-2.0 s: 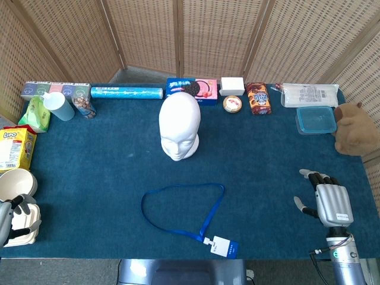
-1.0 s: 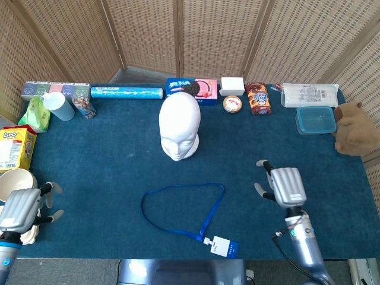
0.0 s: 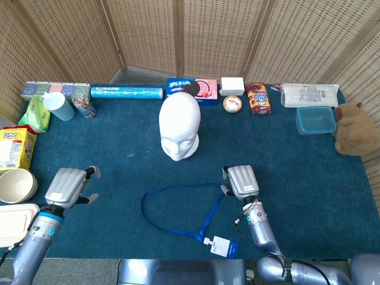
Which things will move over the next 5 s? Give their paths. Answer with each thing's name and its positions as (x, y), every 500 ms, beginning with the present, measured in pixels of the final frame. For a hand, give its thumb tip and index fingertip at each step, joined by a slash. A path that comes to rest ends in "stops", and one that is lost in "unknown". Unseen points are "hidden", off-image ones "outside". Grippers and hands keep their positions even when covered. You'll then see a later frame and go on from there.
left robot hand: (97, 195)/(99, 177) (107, 195)/(110, 177) (110, 198)/(112, 180) (109, 200)/(111, 182) (108, 201)/(110, 183) (108, 201)/(109, 184) (106, 201)/(107, 183) (119, 196)/(120, 181) (140, 193)/(138, 183) (153, 193)/(151, 185) (153, 194)/(152, 186)
right robot hand: (221, 186)/(225, 179) (222, 187)/(226, 180) (221, 188)/(225, 181) (220, 188)/(223, 182) (217, 187)/(220, 182) (218, 185)/(220, 182) (219, 184)/(220, 181) (217, 185)/(218, 182) (216, 185)/(217, 183) (218, 187)/(218, 184) (219, 187)/(220, 184)

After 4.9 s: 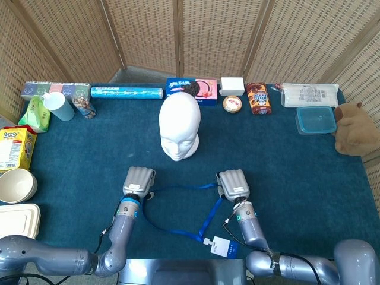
blue lanyard with ID badge: (194, 221) (194, 221) (194, 221) (194, 221) (194, 221) (193, 221) (193, 220) (191, 217) (189, 212) (183, 204) (174, 187)
left robot hand: (153, 194)/(151, 185) (154, 194)/(152, 188) (153, 193)/(152, 190) (155, 193)/(152, 190) (153, 192)/(151, 189) (152, 191)/(150, 189) (151, 187)/(149, 185) (149, 180)/(147, 177) (146, 171)/(144, 168) (142, 164)/(139, 161) (134, 155)/(131, 152)
right robot hand: (219, 187)/(220, 184) (220, 187)/(221, 185) (221, 188)/(221, 186) (221, 189)/(221, 186) (221, 189)/(221, 186) (220, 189)/(220, 186) (216, 188)/(215, 186) (206, 191)/(205, 189) (196, 193)/(195, 190) (192, 188)/(190, 185) (187, 176)/(185, 172)

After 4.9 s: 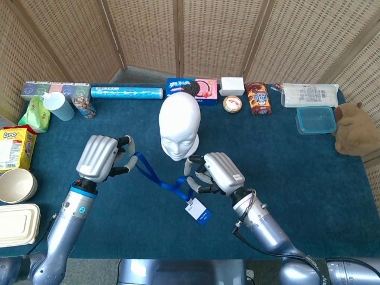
blue lanyard with ID badge: (175, 189) (169, 179) (163, 162) (160, 146) (166, 138) (172, 128) (176, 120) (176, 119) (177, 120) (180, 126) (193, 146)
left robot hand: (136, 157)/(133, 154) (127, 146)/(124, 143) (127, 132)/(124, 129) (130, 118)/(126, 115) (138, 107)/(135, 104) (140, 99)/(137, 96) (136, 94)/(132, 93) (134, 97)/(130, 95) (137, 99)/(134, 97) (142, 103)/(138, 95) (148, 112)/(141, 80)
right robot hand: (188, 178)/(186, 175) (182, 166)/(180, 162) (178, 146)/(177, 142) (174, 125)/(173, 122) (177, 107)/(177, 104) (192, 94)/(191, 90) (209, 87)/(208, 84) (216, 86)/(216, 83) (213, 85)/(213, 82) (210, 86)/(210, 79) (204, 93)/(205, 73)

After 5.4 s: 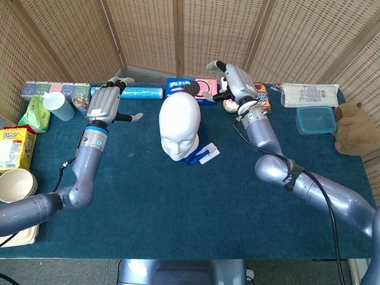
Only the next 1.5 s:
left robot hand: (142, 115)/(134, 81) (104, 140)/(96, 106) (67, 179)/(58, 148) (46, 212)/(36, 189)
right robot hand: (204, 93)/(206, 68) (230, 112)/(232, 85) (266, 162)/(268, 139) (301, 197)/(304, 179)

